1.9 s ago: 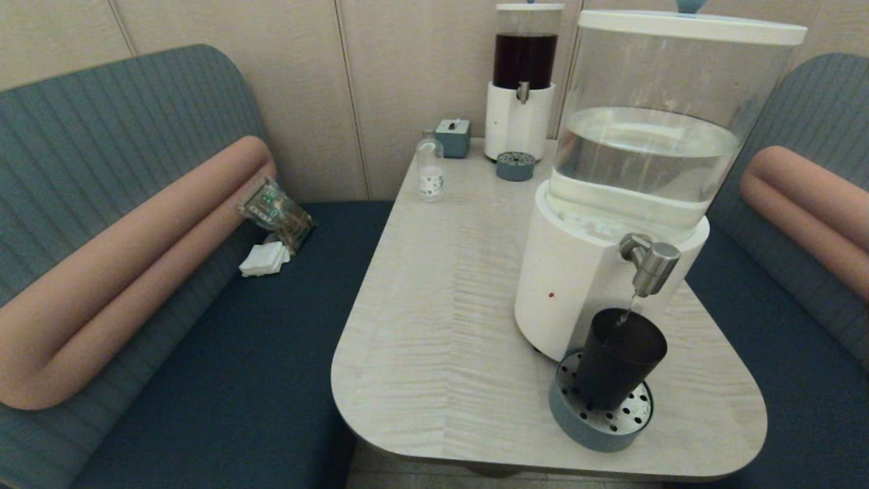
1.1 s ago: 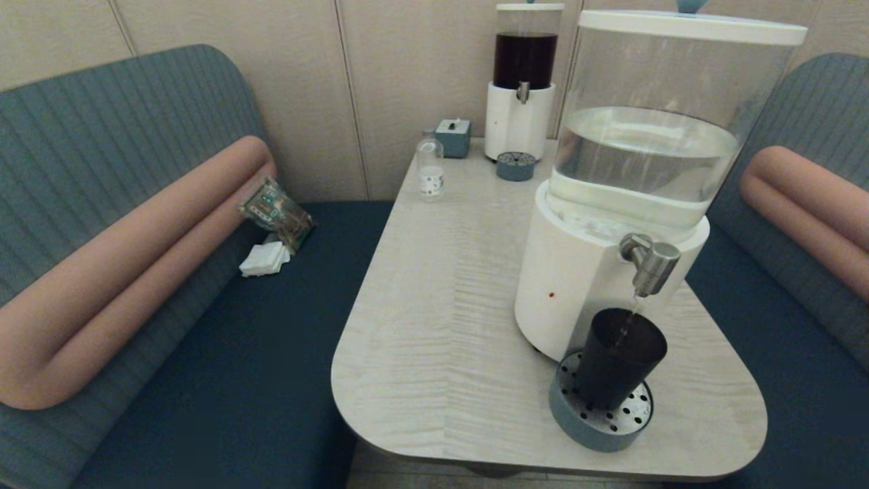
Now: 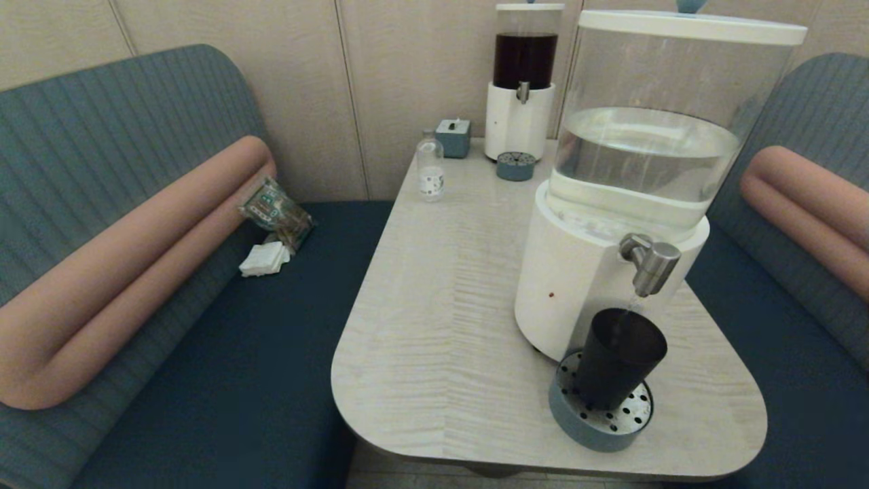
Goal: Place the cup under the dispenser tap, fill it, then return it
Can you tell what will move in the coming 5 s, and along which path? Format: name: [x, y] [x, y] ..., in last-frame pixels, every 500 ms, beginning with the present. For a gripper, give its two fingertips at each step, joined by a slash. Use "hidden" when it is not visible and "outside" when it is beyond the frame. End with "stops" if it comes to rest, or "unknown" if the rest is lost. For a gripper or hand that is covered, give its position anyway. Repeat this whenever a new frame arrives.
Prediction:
robot's left gripper: outside outside [55, 178]/[56, 178] [258, 174]/[258, 174] [429, 196]/[430, 197] [486, 232]/[487, 234] [569, 245]/[571, 247] [599, 256]/[600, 258] [607, 243]/[609, 245] [612, 241]/[614, 243] [622, 231]/[623, 233]

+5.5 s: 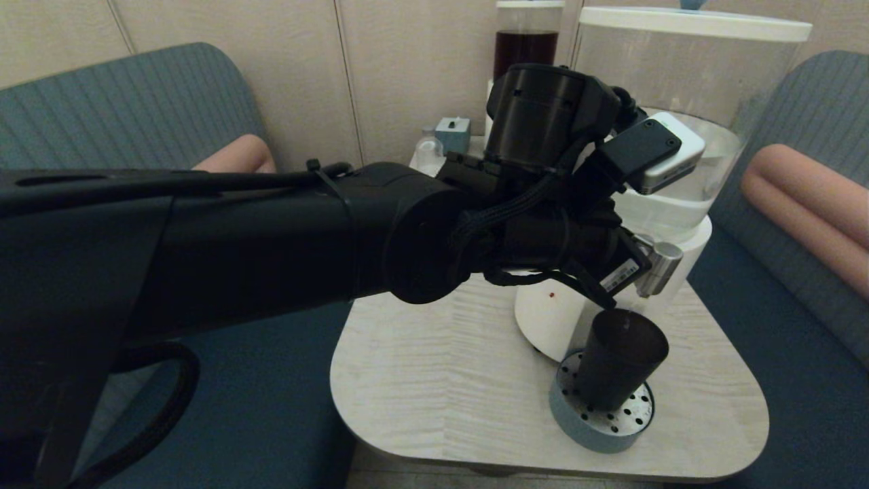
robot's left gripper: [627, 231]/[628, 232] [638, 227]/[640, 228] [648, 227]/[649, 229] [649, 229]/[651, 230] [652, 231]/[653, 232] [637, 237]/[638, 239] [615, 239]/[616, 241] [594, 247]/[595, 249] [624, 253]/[625, 255] [647, 244]/[648, 246] [652, 245]/[653, 247]

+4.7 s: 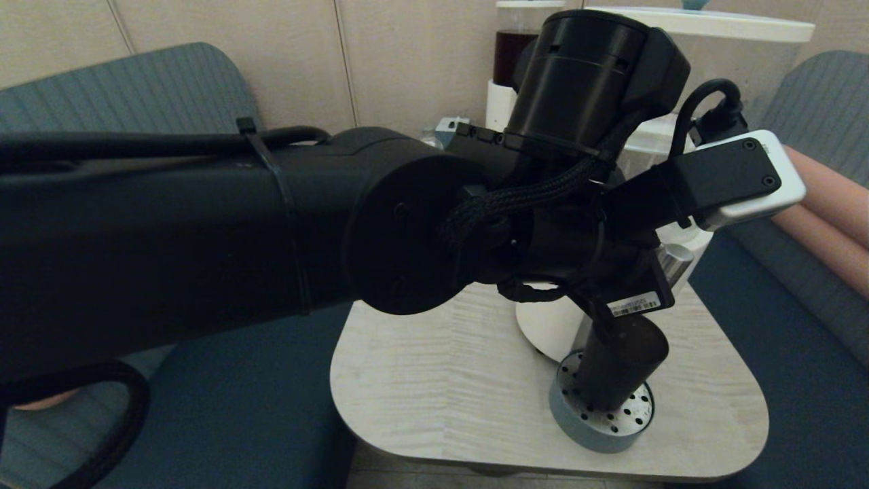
robot's left gripper: [650, 243]/[651, 245] [653, 245]/[654, 247] [656, 244]/[657, 246] [657, 239]/[657, 240] [658, 233]/[659, 235] [659, 238]/[659, 239] [662, 237]/[662, 239] [662, 238]/[663, 239] [645, 235]/[645, 236] [548, 216]/[548, 218] [454, 232]/[455, 234]

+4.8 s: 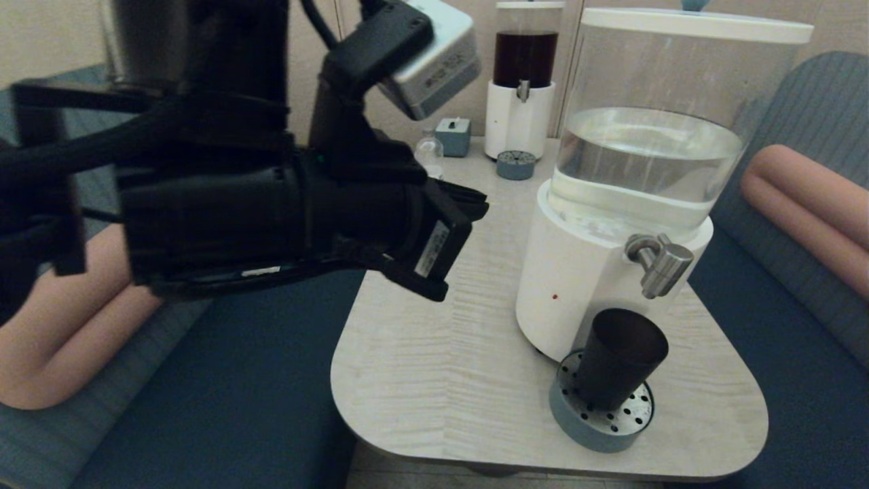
robot's left gripper: [485, 197]/[486, 199] [397, 279]/[398, 280] [415, 287]/[416, 288] [431, 306]/[450, 336] [426, 306]/[457, 367] [437, 321]/[465, 403] [454, 326]/[482, 405] [489, 310]/[520, 382] [530, 324]/[563, 397] [548, 330]/[581, 402] [563, 333]/[598, 403]

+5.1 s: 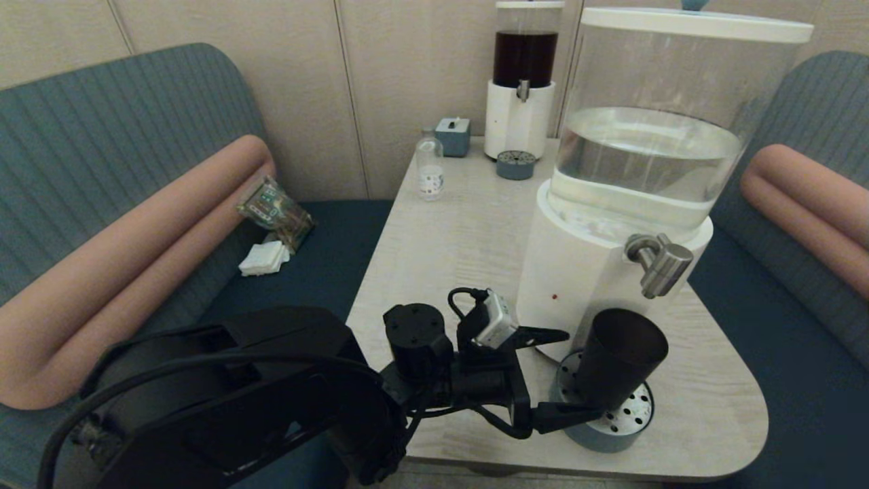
black cup: [621, 360] [621, 360] [621, 360] [621, 360] [621, 360] [621, 360] [622, 362] [627, 367] [627, 373] [609, 379] [574, 375]
robot's left gripper: [565, 331]/[600, 401] [566, 321]/[603, 385] [571, 319]/[610, 383] [582, 322]/[621, 386] [595, 326]/[637, 392] [605, 330]/[649, 397] [608, 332]/[649, 394] [623, 346]/[651, 386] [621, 351]/[649, 391] [608, 361]/[638, 405] [561, 344]/[589, 386]

